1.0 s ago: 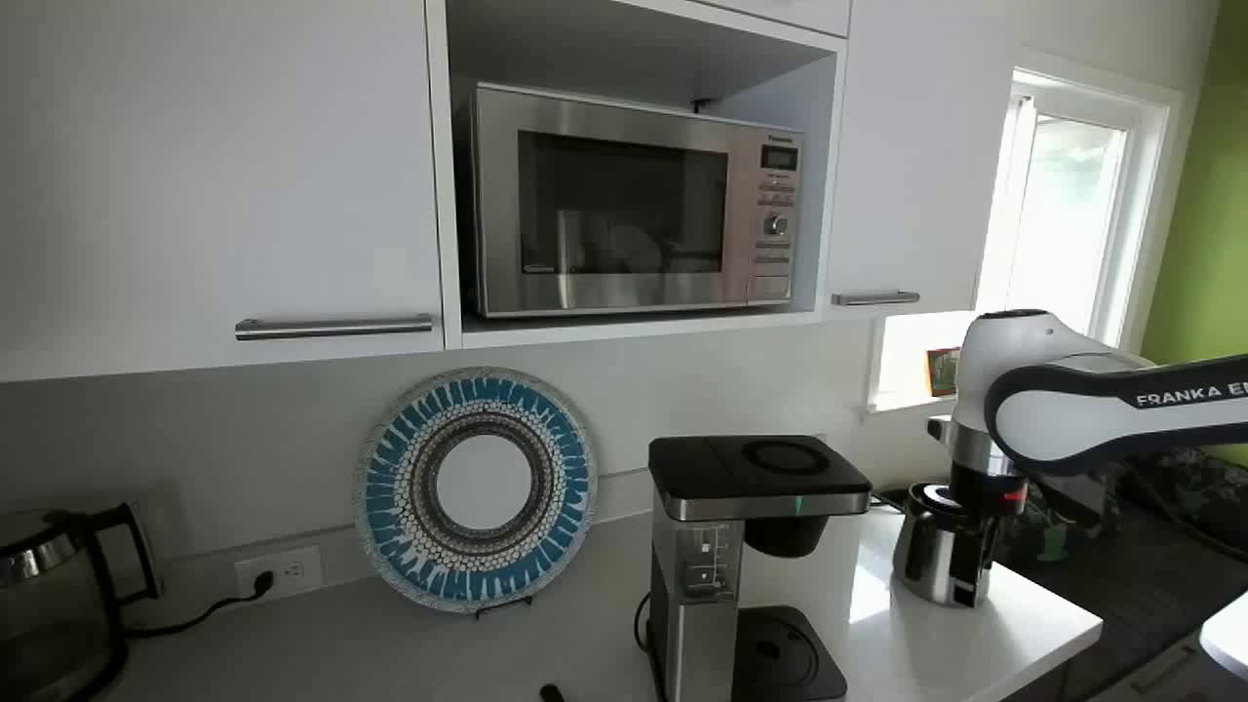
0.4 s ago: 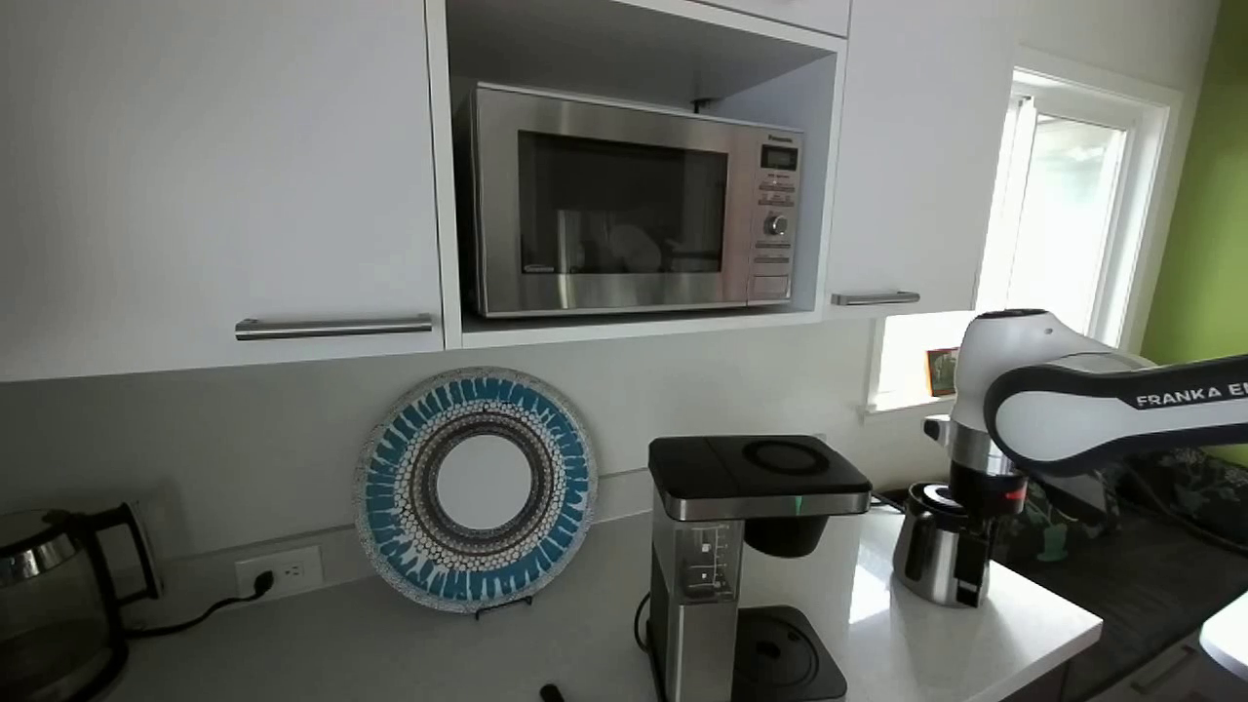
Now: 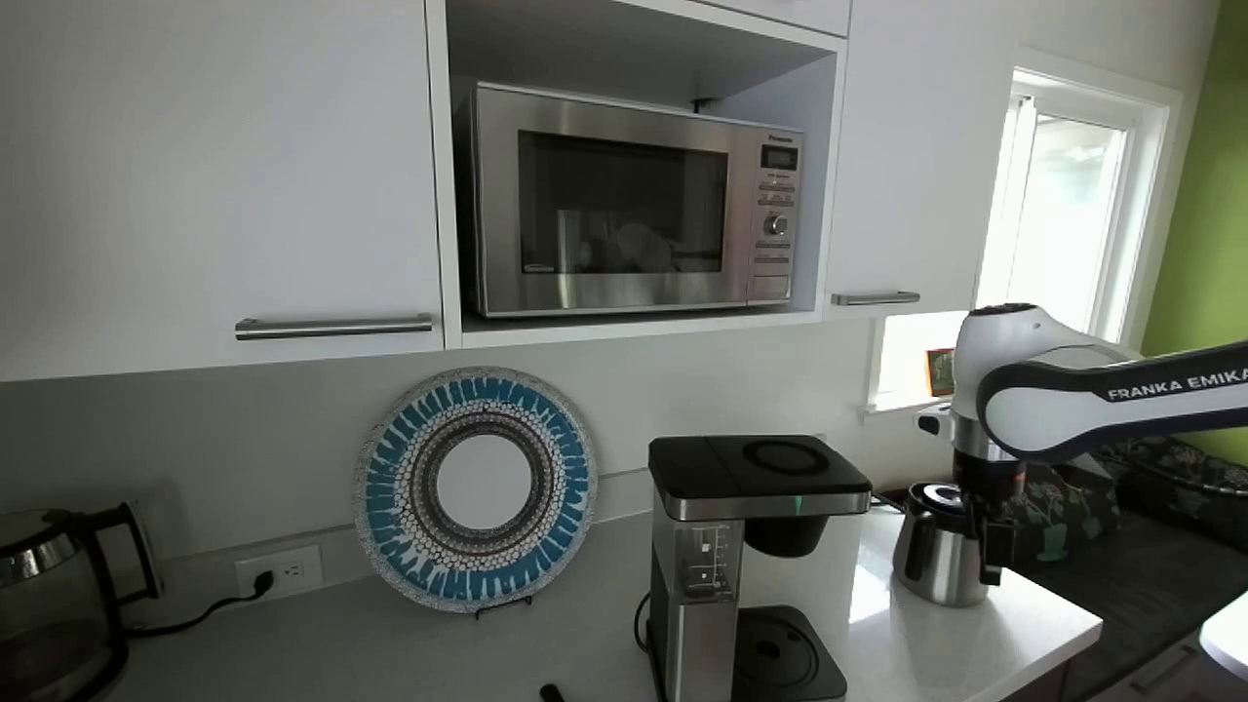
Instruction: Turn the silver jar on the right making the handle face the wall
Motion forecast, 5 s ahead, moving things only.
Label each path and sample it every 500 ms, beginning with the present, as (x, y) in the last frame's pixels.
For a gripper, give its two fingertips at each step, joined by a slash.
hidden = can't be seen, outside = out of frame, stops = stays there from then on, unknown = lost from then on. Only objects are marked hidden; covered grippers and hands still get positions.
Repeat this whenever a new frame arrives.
silver jar with black handle: (942, 546) (942, 546) (942, 546) (942, 546) (942, 546) (942, 546) (942, 546) (944, 548) (955, 552) (976, 563) (977, 569)
gripper: (974, 540)/(990, 583) (959, 512)/(991, 550) (950, 501)/(980, 537) (938, 493)/(985, 527) (924, 501)/(976, 532) (914, 505)/(965, 536) (909, 510)/(949, 534) (917, 519)/(934, 530) (917, 515)/(931, 528) (930, 515)/(938, 528) (928, 515)/(931, 528)

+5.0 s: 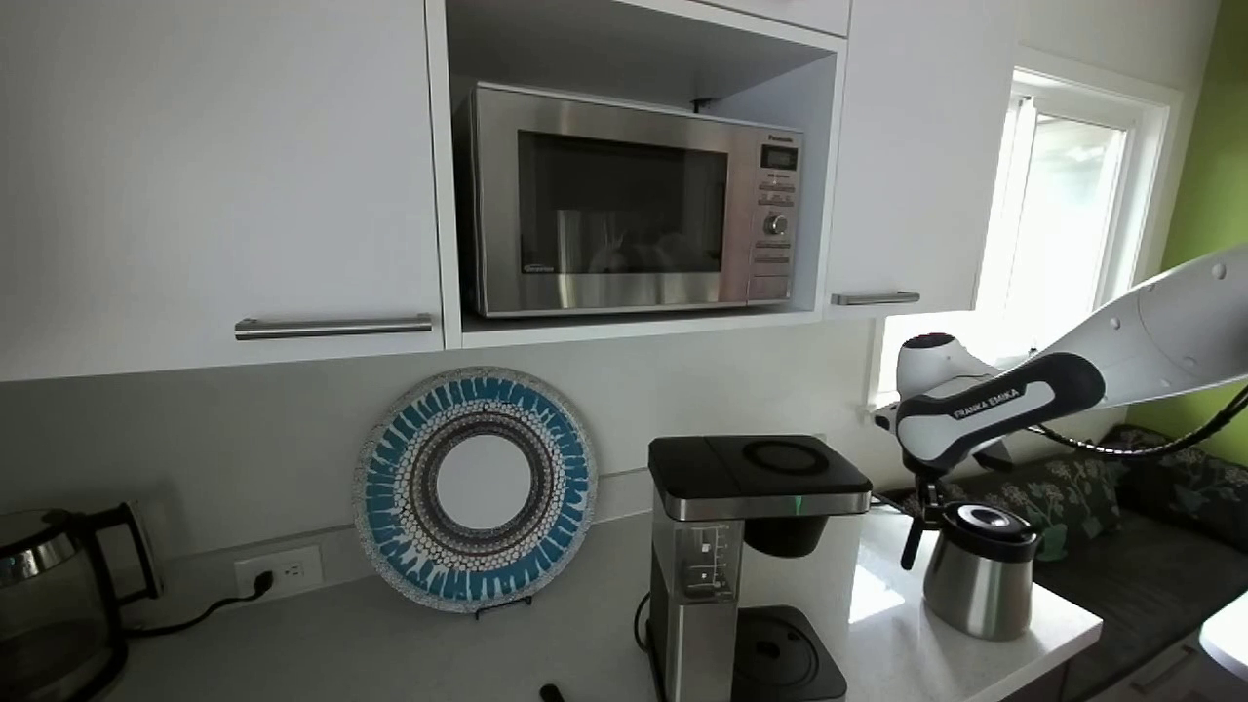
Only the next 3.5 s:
silver jar with black handle: (977, 569) (964, 571) (952, 566) stops
gripper: (928, 515)/(931, 528) (920, 510)/(916, 520) (918, 502)/(909, 509) (919, 499)/(906, 507) (931, 478)/(901, 496) (963, 456)/(929, 472) (1011, 453)/(976, 467) (1044, 446)/(1010, 460)

